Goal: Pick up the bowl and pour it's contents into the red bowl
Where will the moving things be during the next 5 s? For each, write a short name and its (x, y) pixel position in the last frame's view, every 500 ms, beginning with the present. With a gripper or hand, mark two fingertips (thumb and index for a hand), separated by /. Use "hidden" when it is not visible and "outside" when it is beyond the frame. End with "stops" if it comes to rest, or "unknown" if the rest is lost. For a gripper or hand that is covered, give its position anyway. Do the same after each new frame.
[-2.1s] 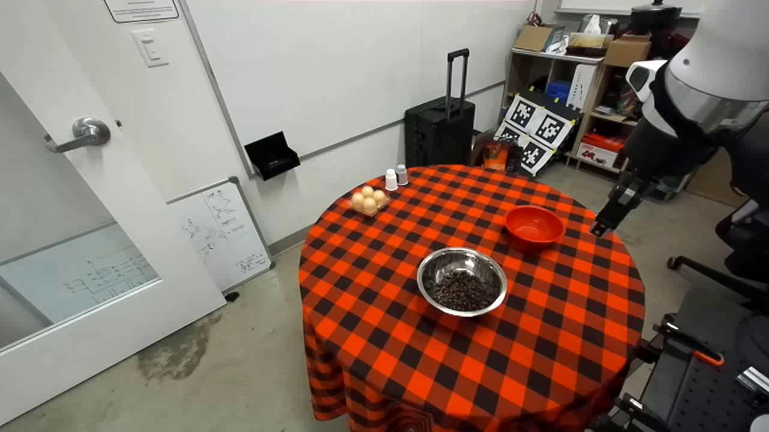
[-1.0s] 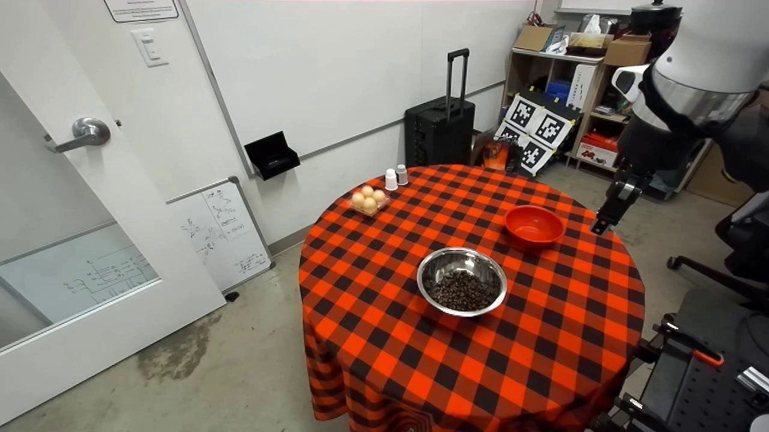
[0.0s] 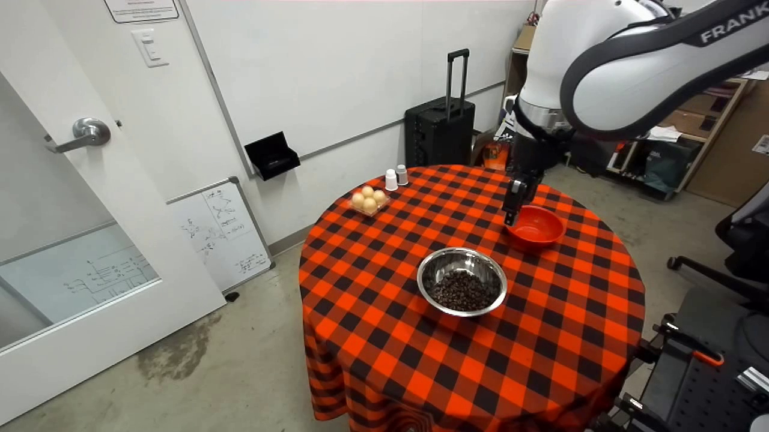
stainless steel bowl: (461, 282) (461, 282) (461, 282) (461, 282) (461, 282) (461, 282) (452, 278) (444, 277) (446, 270) (459, 256) (471, 241)
dark coffee beans: (463, 292) (463, 292) (463, 292) (463, 292) (463, 292) (463, 292) (455, 289) (444, 288) (444, 281) (455, 267) (466, 253)
gripper: (527, 199)/(510, 223) (485, 203)/(477, 227) (455, 212)/(458, 235) (449, 234)/(463, 252) (442, 248)/(455, 264) (436, 263)/(447, 276) (437, 269)/(440, 273) (439, 269)/(439, 270) (438, 260)/(438, 261) (442, 245)/(442, 246) (465, 229)/(465, 230)

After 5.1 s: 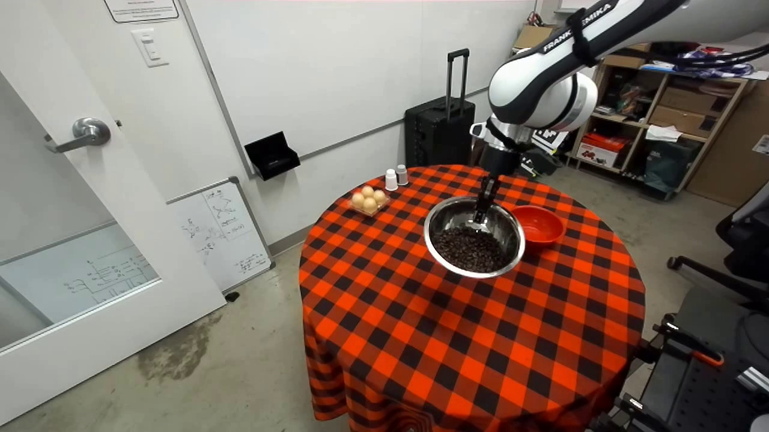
stainless steel bowl: (475, 238) (520, 209) (566, 180) (567, 177) (568, 174) (568, 172) (571, 173) (577, 170) (573, 169) (569, 167) (565, 164)
dark coffee beans: (469, 250) (515, 221) (561, 193) (562, 191) (563, 190) (563, 189) (565, 189) (569, 187) (562, 191) (548, 206) (532, 225)
gripper: (477, 224)/(477, 225) (536, 187)/(535, 188) (582, 166)/(581, 167) (613, 150)/(611, 152) (615, 146)/(612, 147) (594, 151)/(591, 152) (598, 151)/(596, 153) (606, 142)/(604, 144) (599, 140)/(596, 142) (588, 137)/(586, 139) (585, 129)/(583, 132)

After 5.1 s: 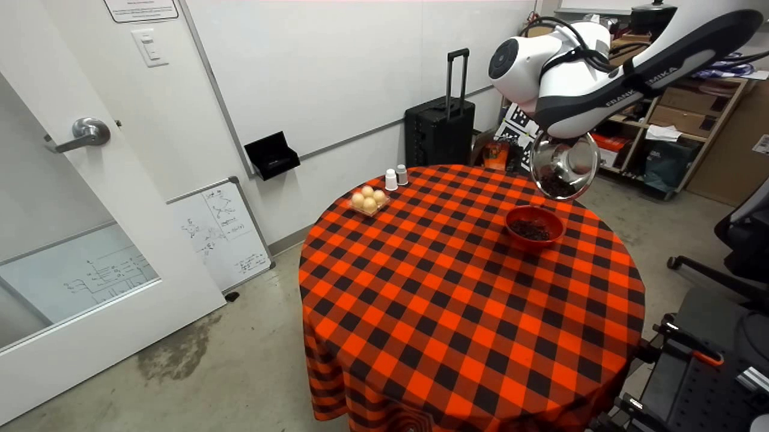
stainless steel bowl: (565, 163) (559, 169) (550, 176) (557, 170) (556, 157) (537, 167) (519, 178) (499, 187) (472, 193) (454, 224) (440, 255)
black office chair: (747, 250) (747, 250) (747, 250) (747, 250) (747, 250) (747, 250) (747, 250) (747, 250) (747, 249) (743, 243) (739, 236)
gripper: (585, 129)/(583, 131) (578, 133)/(576, 136) (566, 139)/(564, 141) (572, 133)/(570, 136) (567, 118)/(565, 121) (563, 113)/(562, 116) (550, 144)/(548, 147) (514, 154)/(512, 157) (485, 163)/(484, 165) (454, 203)/(453, 205) (451, 242)/(450, 243)

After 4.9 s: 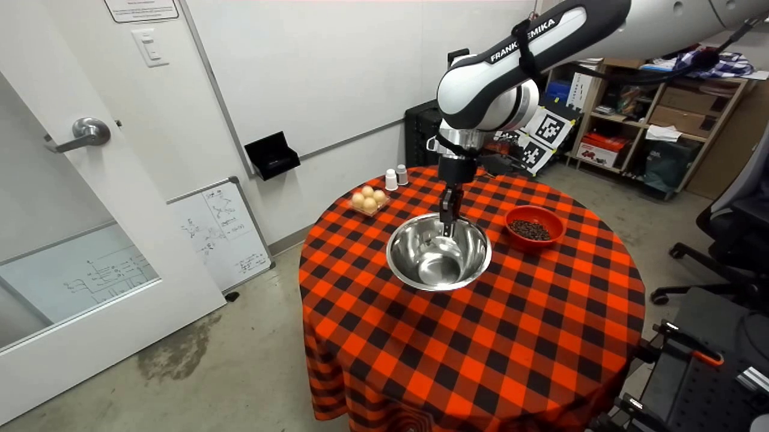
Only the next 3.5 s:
stainless steel bowl: (439, 252) (446, 272) (445, 277) (441, 272) stops
black office chair: (740, 238) (735, 229) (728, 222) (727, 228) stops
hand on the right: outside outside outside outside outside (745, 193)/(763, 206) (661, 168)/(671, 178) (495, 131)/(500, 138)
gripper: (449, 238)/(448, 239) (458, 260)/(457, 261) (457, 265)/(456, 266) (454, 259)/(453, 260) (456, 258)/(454, 260) (466, 243)/(457, 251) (504, 215)/(487, 235) (533, 167)/(514, 189)

